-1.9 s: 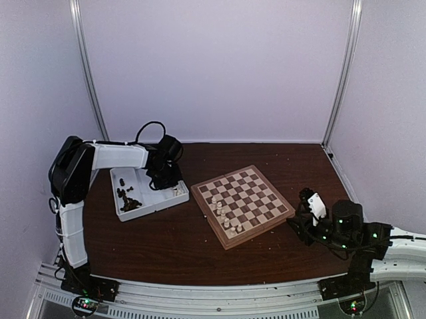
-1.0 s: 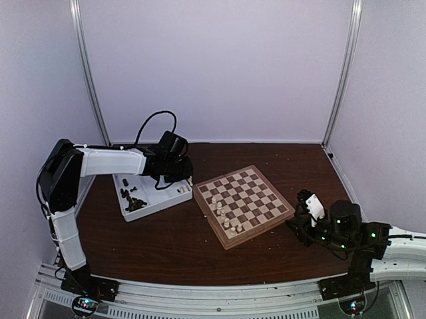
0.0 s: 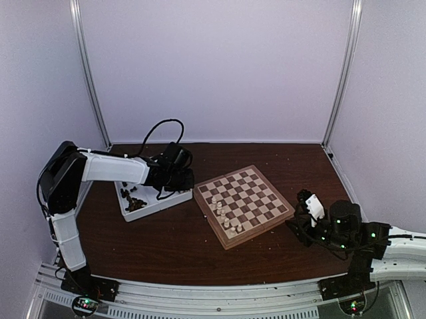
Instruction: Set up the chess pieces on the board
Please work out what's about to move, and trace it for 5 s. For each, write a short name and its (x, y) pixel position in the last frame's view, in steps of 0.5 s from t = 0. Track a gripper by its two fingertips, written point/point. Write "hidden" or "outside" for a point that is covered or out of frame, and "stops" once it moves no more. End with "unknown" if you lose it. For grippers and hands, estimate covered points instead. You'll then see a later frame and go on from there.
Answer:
white chess piece: hidden (190, 195) (189, 191) (195, 182) (205, 170) (215, 165) (218, 164) (219, 168) (223, 170) (234, 178) (252, 200)
white chess piece: hidden hidden hidden (194, 169) (196, 163) hidden hidden hidden hidden (201, 162) hidden
robot's left gripper: (187, 183)/(189, 183) (188, 187)/(190, 186) (188, 186)/(190, 185) (187, 172)/(190, 172) (203, 159)/(205, 157) (218, 161)/(220, 158) (212, 158)/(213, 155) (213, 161)/(214, 158) (214, 162)/(215, 159) (188, 156)/(190, 153) (161, 156)/(164, 156)
robot's right gripper: (286, 222)/(294, 215) (286, 222)/(294, 215) (286, 222)/(294, 215) (285, 223)/(294, 215) (262, 197)/(271, 188) (226, 186)/(235, 172) (223, 183)/(232, 170) (219, 180)/(227, 168) (222, 173)/(223, 171) (233, 177)/(234, 176) (253, 199)/(255, 198)

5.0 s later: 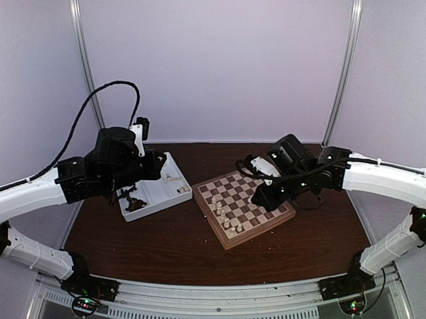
white chess piece: (252, 200) hidden hidden hidden hidden (234, 220) stops
robot's left gripper: (161, 157)/(164, 156) (167, 163)/(170, 164) stops
robot's right gripper: (253, 201)/(255, 200) (238, 216)/(239, 215) (237, 219)/(238, 218) (237, 219)/(238, 218) (236, 219)/(238, 218) stops

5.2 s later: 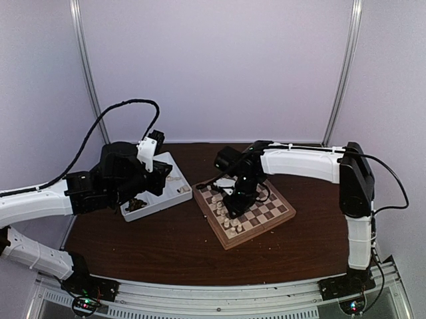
white chess piece: hidden hidden (189, 187) (196, 187) (203, 187) stops
robot's left gripper: (167, 166)/(170, 167) (182, 172)/(185, 173) (197, 175)/(199, 176) (206, 184)/(208, 185) (206, 182)/(208, 183) (206, 183)/(208, 184) (204, 182)/(207, 184) (203, 181)/(209, 184) (185, 156)/(198, 160) (165, 168)/(180, 171) (166, 168)/(176, 171)
robot's right gripper: (233, 217)/(238, 212) (255, 203)/(262, 198) (273, 217)/(280, 211) (279, 218)/(286, 212) (284, 220)/(293, 213) (284, 216)/(293, 208) stops

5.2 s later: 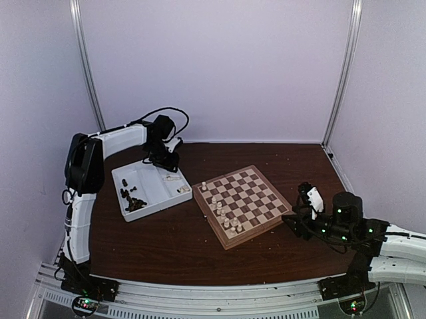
white chess piece: (174, 178) (173, 180) (175, 190) (179, 194) (180, 193) (181, 193) (181, 192) (180, 191) (180, 186) (188, 185) (198, 185)
robot's left gripper: (168, 169)/(176, 172) (168, 175)/(177, 180) (173, 191)/(178, 192) (172, 190)/(173, 190) (169, 185)/(177, 187) (177, 188)/(183, 189) (178, 190)/(183, 191) (180, 187)/(182, 187) (180, 186)/(181, 186) (186, 173)/(188, 174) (197, 181)/(199, 182)

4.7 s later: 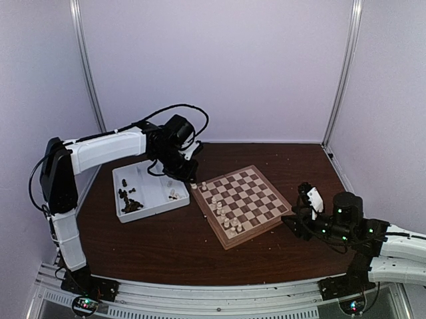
white chess piece: (194, 185) (202, 186) (204, 191) (205, 192) stops
robot's left gripper: (192, 181)/(194, 181) (200, 183)/(202, 183) (202, 189)/(204, 189) (205, 189)/(207, 189) (203, 188)/(209, 189) (206, 187)/(208, 188) (206, 186)/(210, 186) (206, 187)/(210, 188) (188, 174)/(192, 175) (169, 180)/(173, 182) (173, 185)/(178, 189)

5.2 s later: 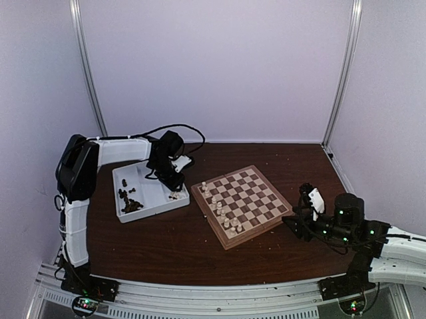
white chess pawn: (180, 193) (179, 192) (177, 188) (186, 172) (214, 166) (240, 167) (248, 169) hidden hidden hidden (251, 184)
robot's left gripper: (175, 186)/(181, 190) (177, 186)/(182, 190) (178, 186)/(180, 188) (177, 164)/(180, 164) (213, 163)/(216, 160) (244, 168)/(246, 165) (247, 168)/(249, 165) (251, 172)/(253, 169) (250, 175)/(252, 171) (234, 178)/(242, 167) (173, 163)/(195, 156)
robot's right gripper: (283, 218)/(293, 209) (283, 218)/(293, 210) (282, 219)/(293, 210) (272, 203)/(282, 195) (246, 185)/(256, 177) (243, 176)/(254, 167) (248, 176)/(259, 168) (248, 178)/(256, 172) (251, 176)/(253, 175) (254, 178)/(256, 176) (252, 189)/(254, 188)

